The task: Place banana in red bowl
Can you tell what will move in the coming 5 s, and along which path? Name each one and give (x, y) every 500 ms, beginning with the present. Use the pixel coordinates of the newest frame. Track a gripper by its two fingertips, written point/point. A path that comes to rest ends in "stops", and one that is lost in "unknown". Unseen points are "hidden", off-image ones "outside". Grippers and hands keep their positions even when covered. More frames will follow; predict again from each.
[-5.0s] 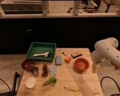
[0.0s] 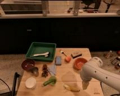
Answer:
robot's right gripper: (84, 87)/(79, 72) (83, 88)/(78, 73) (81, 91)/(76, 75) (80, 93)/(75, 77) (78, 95)/(73, 79) outside/(73, 80) outside/(72, 81) outside/(71, 82) outside/(71, 82) outside/(70, 81) (74, 95)/(71, 80)

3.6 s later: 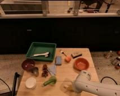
yellow banana: (72, 88) (72, 88) (72, 88) (72, 88) (73, 87) (74, 85) (76, 84) (77, 83) (78, 81) (79, 80) (81, 79)
robot's right gripper: outside/(71, 82) outside/(70, 82) outside/(70, 81) (74, 95)/(71, 80) (74, 94)/(71, 80) (73, 90)/(72, 83) (73, 87)/(72, 86) (74, 86)/(73, 85) (75, 86)/(75, 85) (77, 85)/(77, 84) (80, 82)/(80, 81)

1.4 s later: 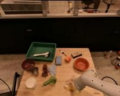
yellow banana: (72, 88) (73, 87) (74, 86) (75, 84) (77, 83) (78, 82) (79, 80) (80, 79) (82, 78) (83, 76) (84, 75)
robot's right gripper: (74, 95)/(71, 80) (74, 95)/(71, 80) (73, 91)/(72, 82) (73, 87)/(72, 86) (74, 86)/(73, 86) (74, 86)/(74, 86) (76, 85)/(76, 84) (79, 83)/(79, 82) (83, 79)/(82, 79) (84, 77)/(84, 76) (85, 74)/(85, 73)

